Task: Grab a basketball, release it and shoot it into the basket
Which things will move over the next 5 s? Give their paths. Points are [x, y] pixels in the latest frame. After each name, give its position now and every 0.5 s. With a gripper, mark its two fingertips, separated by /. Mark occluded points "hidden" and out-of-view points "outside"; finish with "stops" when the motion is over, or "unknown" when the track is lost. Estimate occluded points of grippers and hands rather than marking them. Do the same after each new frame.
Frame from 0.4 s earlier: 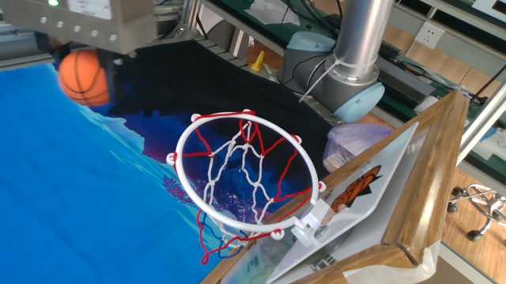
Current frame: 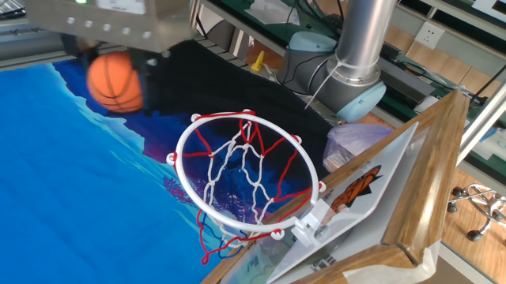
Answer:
small orange basketball: [117, 82] [126, 79] [135, 77] [145, 74] [134, 69] [180, 80] [172, 161] [88, 259] hidden hidden hidden
robot gripper: [95, 96]/[150, 113] [104, 93]/[159, 109] [114, 90]/[168, 104] [123, 87]/[177, 100] [113, 80]/[167, 94] [160, 85]/[215, 95] [189, 91]/[236, 97] [171, 94]/[203, 97] [134, 88]/[167, 95] [100, 83]/[134, 92] [80, 82]/[117, 89]

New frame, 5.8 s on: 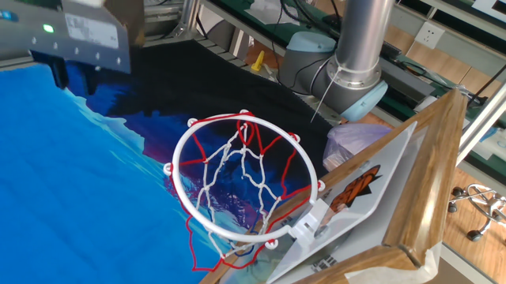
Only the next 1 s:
robot gripper: [62, 88]/[91, 95] [61, 109]/[84, 115] [50, 145]/[71, 151]

